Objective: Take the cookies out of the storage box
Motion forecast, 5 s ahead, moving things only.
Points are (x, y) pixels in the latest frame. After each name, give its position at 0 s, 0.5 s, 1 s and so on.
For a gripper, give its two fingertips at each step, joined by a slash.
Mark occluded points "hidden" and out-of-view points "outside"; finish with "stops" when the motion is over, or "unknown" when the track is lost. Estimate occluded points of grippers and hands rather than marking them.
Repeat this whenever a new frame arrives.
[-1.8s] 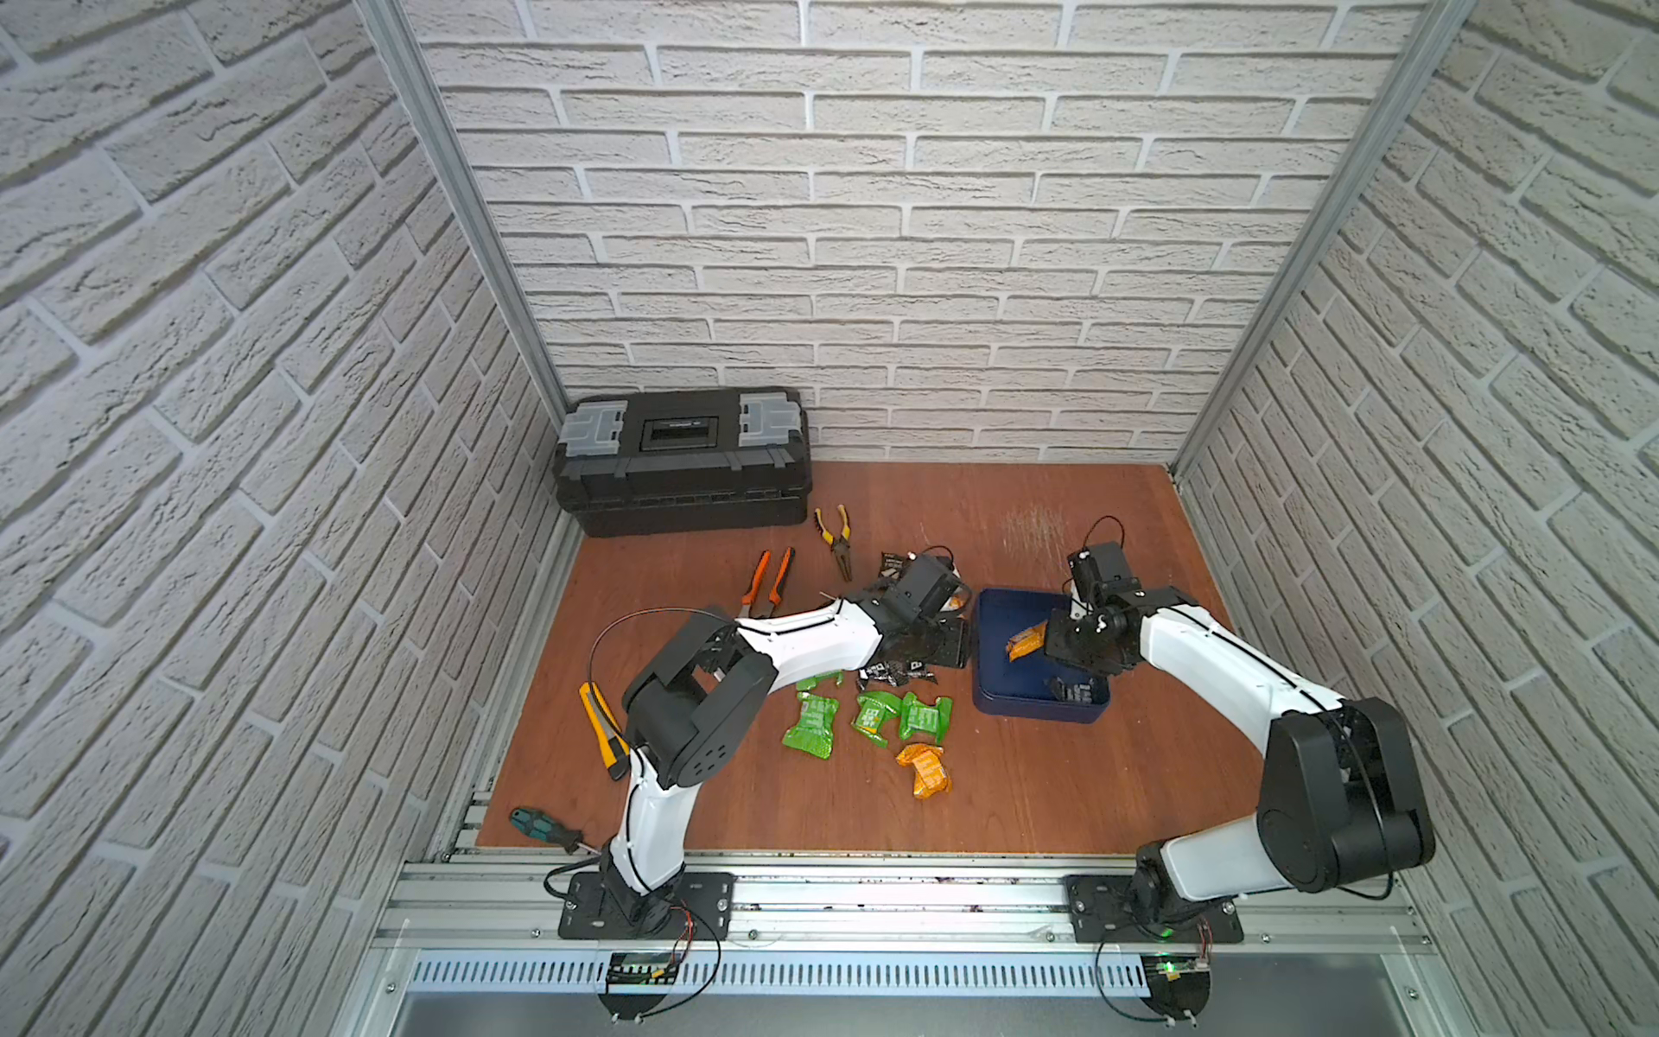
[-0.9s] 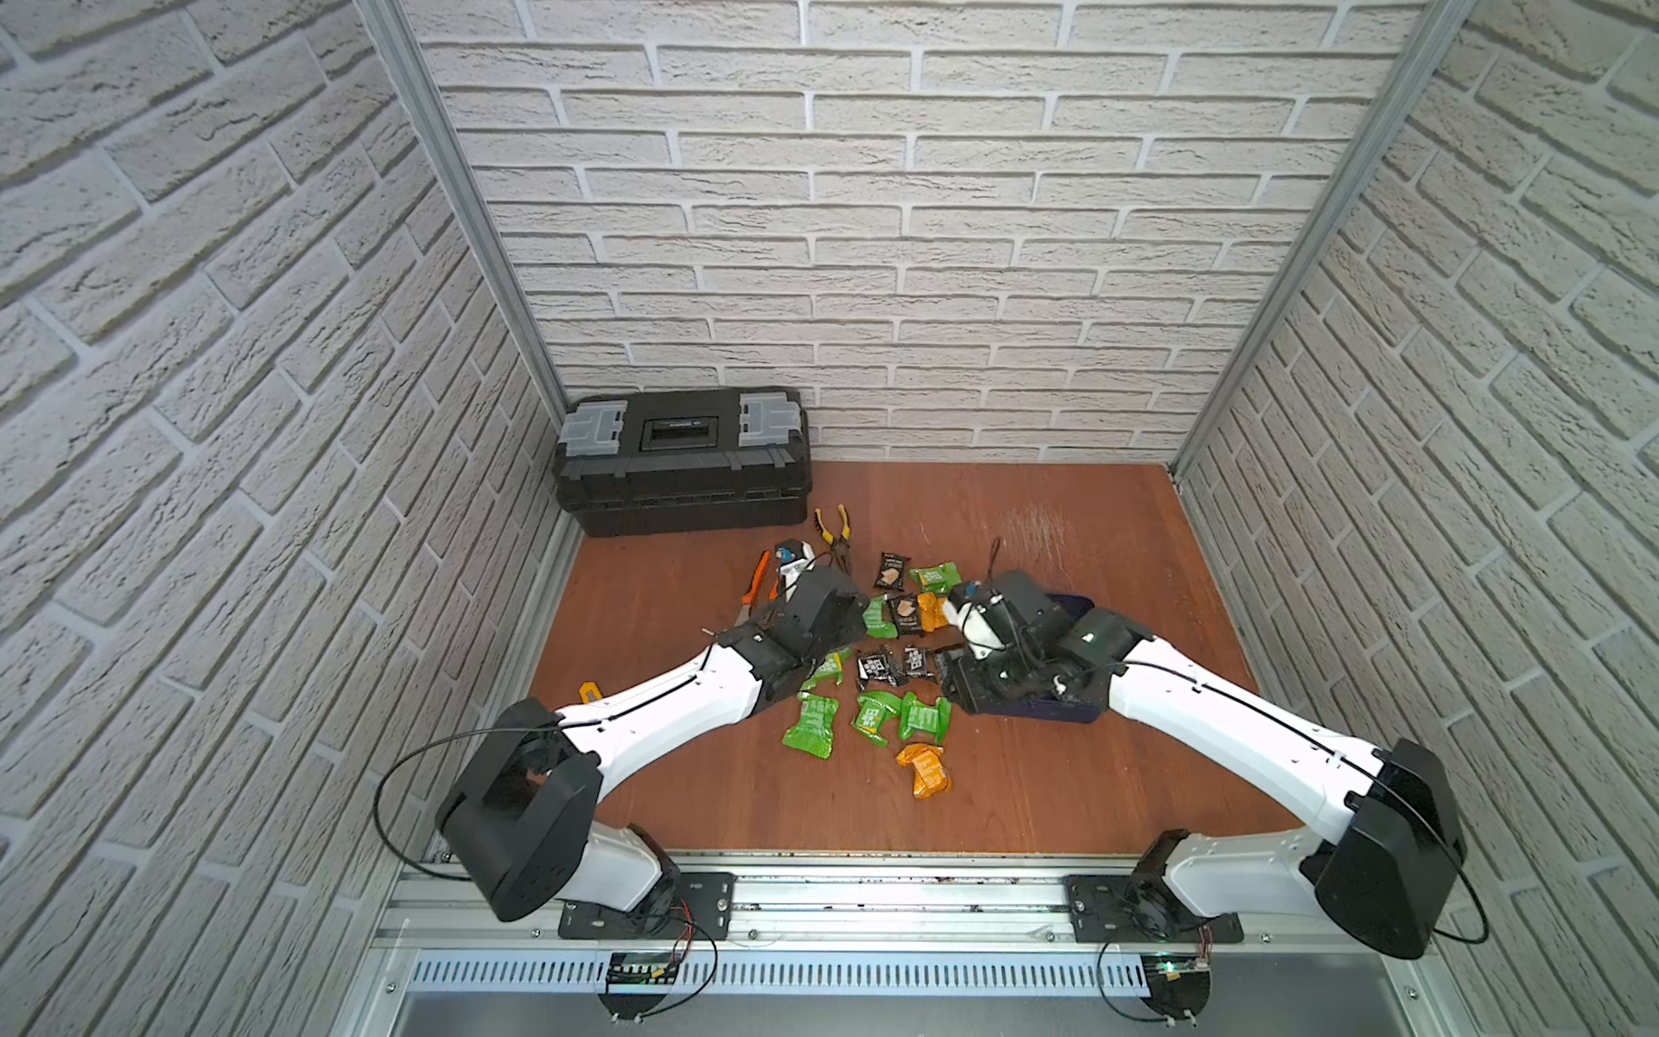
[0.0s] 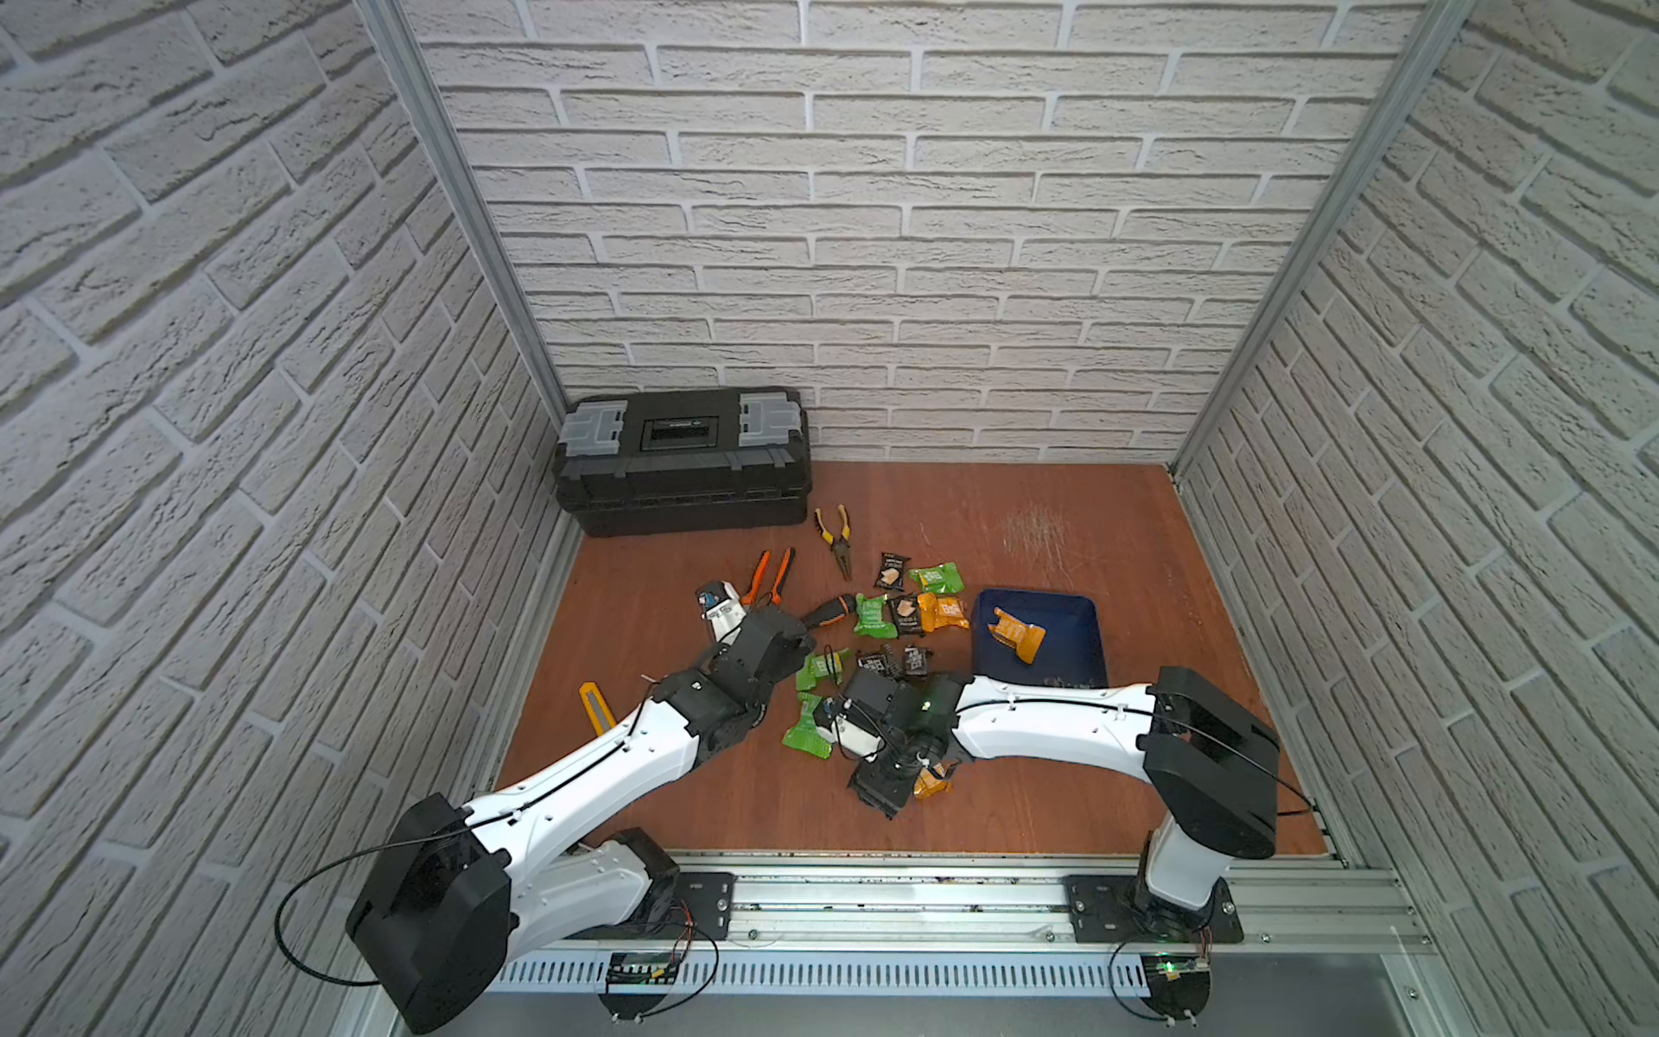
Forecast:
orange cookie packet: (1016, 635) hidden hidden (1021, 638) (1021, 638) (1024, 636) (996, 639) (953, 659) stops
robot's left gripper: (754, 647)/(781, 626) (812, 627)/(843, 614) (897, 631)/(928, 628) (890, 635)/(922, 630) (891, 633)/(922, 628) (886, 630)/(916, 625) (828, 616)/(859, 603) (824, 630)/(856, 615) (882, 619)/(917, 612) (954, 632)/(989, 634) (982, 622)/(992, 623)
robot's right gripper: (864, 801)/(884, 764) (939, 667)/(975, 654) (996, 640)/(1038, 625) (988, 633)/(1022, 609) (995, 641)/(1023, 620) (1007, 630)/(1022, 621) (949, 633)/(969, 629) (932, 640)/(965, 638) (989, 588)/(1032, 593) (1112, 649)/(1156, 670) (1108, 654)/(1150, 675)

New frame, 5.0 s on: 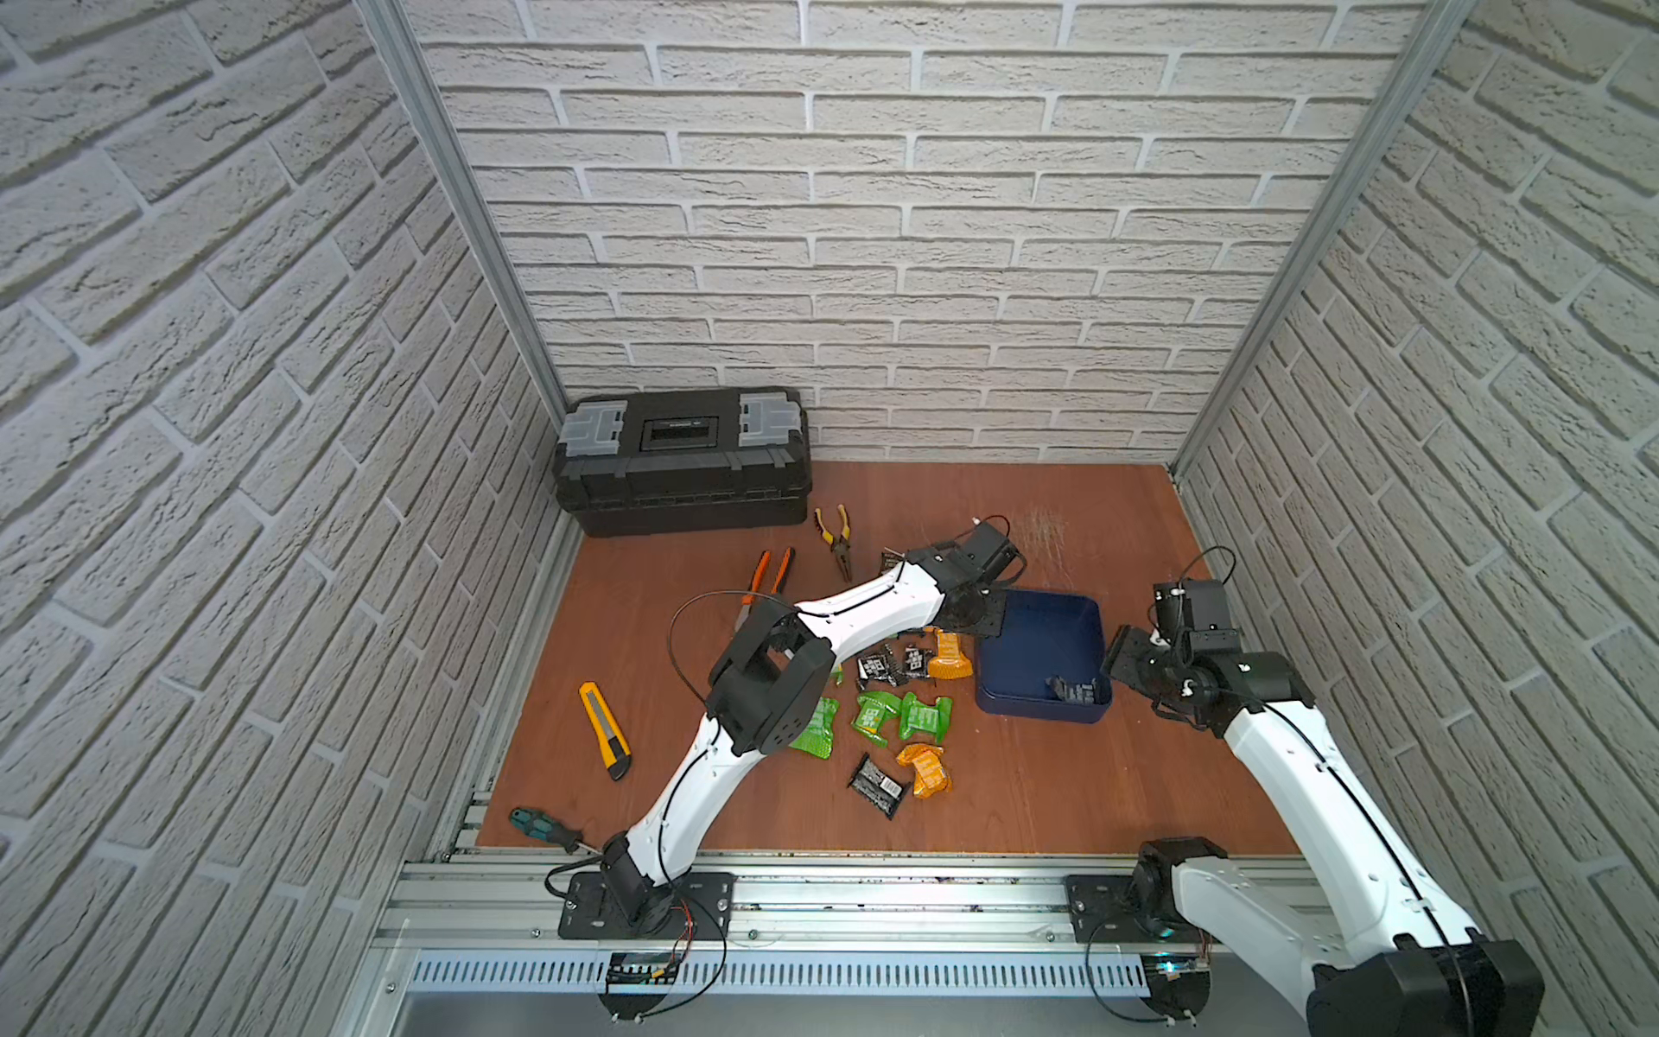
black cookie packet: (1071, 690) (1034, 661) (1006, 658) (998, 666) (998, 666) (998, 666) (998, 666) (998, 666) (1001, 664) (925, 671) (845, 737)
robot's left gripper: (982, 622)/(992, 623) (984, 621)/(987, 622) (983, 623)/(986, 623) (977, 622)/(993, 622) (938, 587)/(970, 583) (798, 617)/(829, 605) (771, 614)/(801, 597) (771, 623)/(800, 606) (771, 624)/(800, 607) (746, 633)/(772, 613) (667, 686)/(689, 659)
robot's right gripper: (1108, 654)/(1150, 675) (1100, 651)/(1139, 671) (1067, 664)/(1102, 682) (1058, 658)/(1091, 678) (1001, 643)/(1037, 641) (988, 674)/(1012, 650) (990, 687)/(1010, 662) (990, 680)/(1006, 658) (997, 674)/(1009, 659) (917, 673)/(927, 653) (838, 747)/(842, 724)

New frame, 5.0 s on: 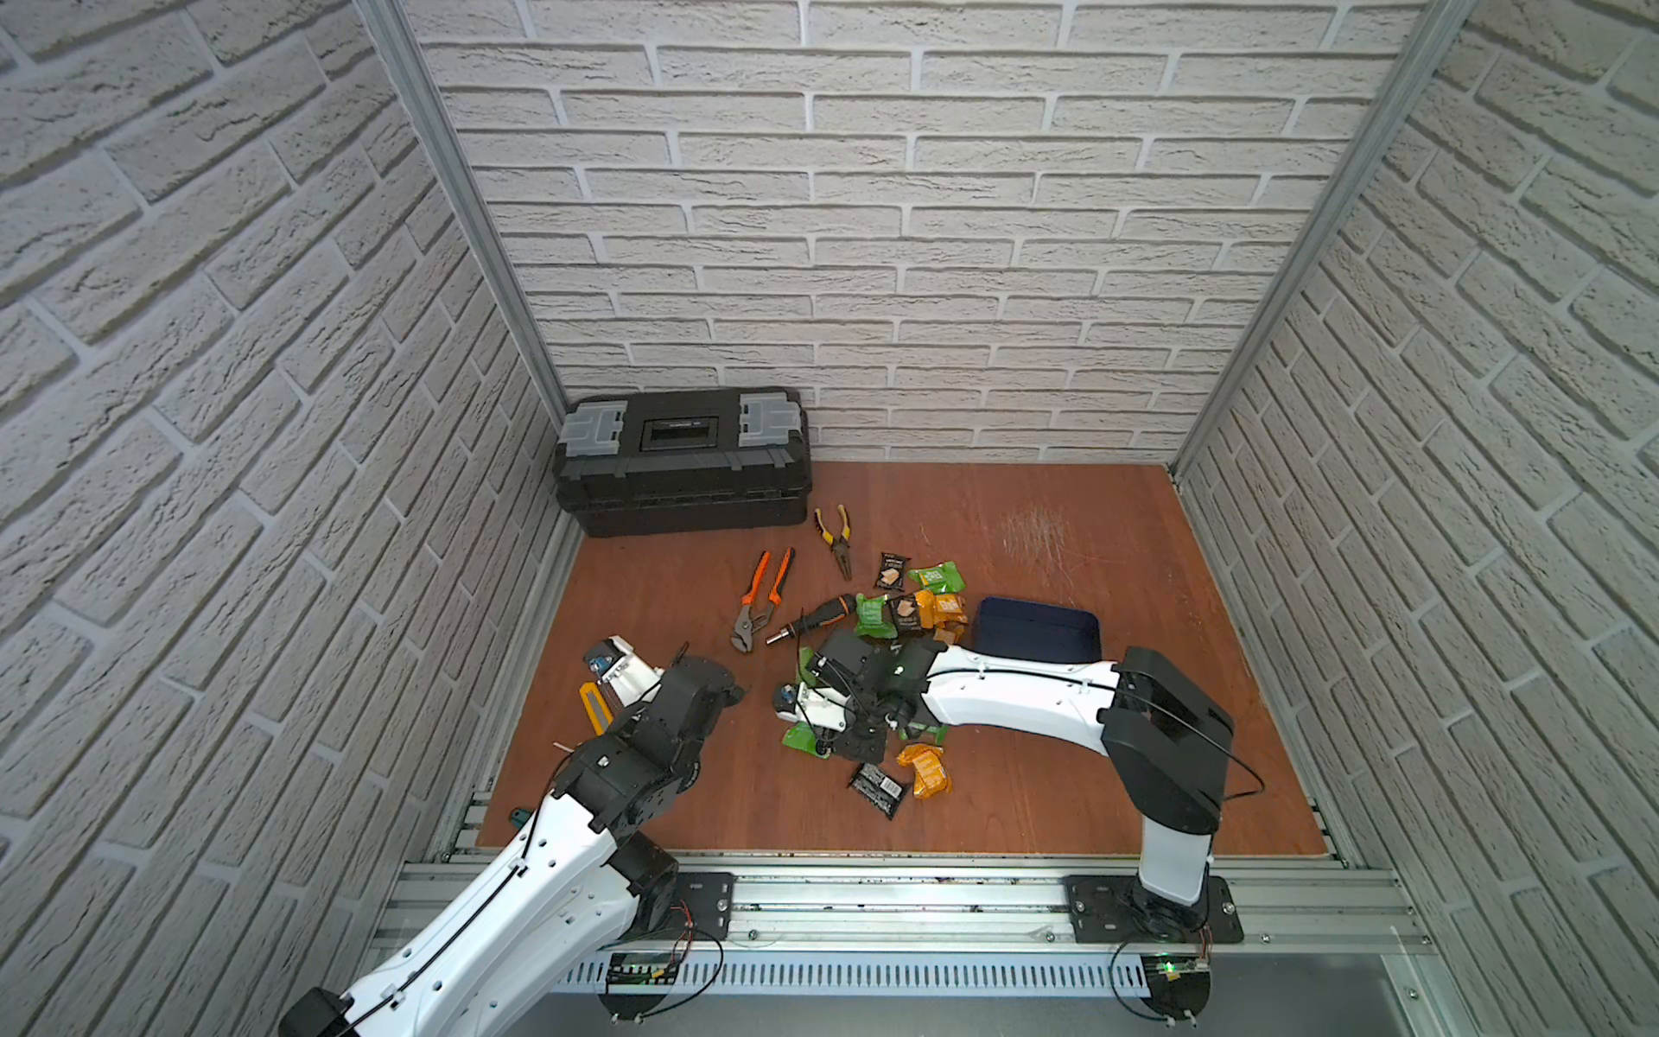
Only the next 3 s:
robot's left gripper: (664, 688)/(686, 660) (661, 696)/(687, 666) (629, 647)/(685, 610) (592, 632)/(654, 607) (607, 616)/(668, 602) (624, 616)/(685, 608) (623, 611)/(684, 603)
robot's right gripper: (837, 748)/(840, 725) (829, 759)/(835, 715) (928, 623)/(970, 585) (1108, 622)/(1171, 631) (1082, 607)/(1140, 614) (1068, 596)/(1130, 601) (1068, 599)/(1130, 604)

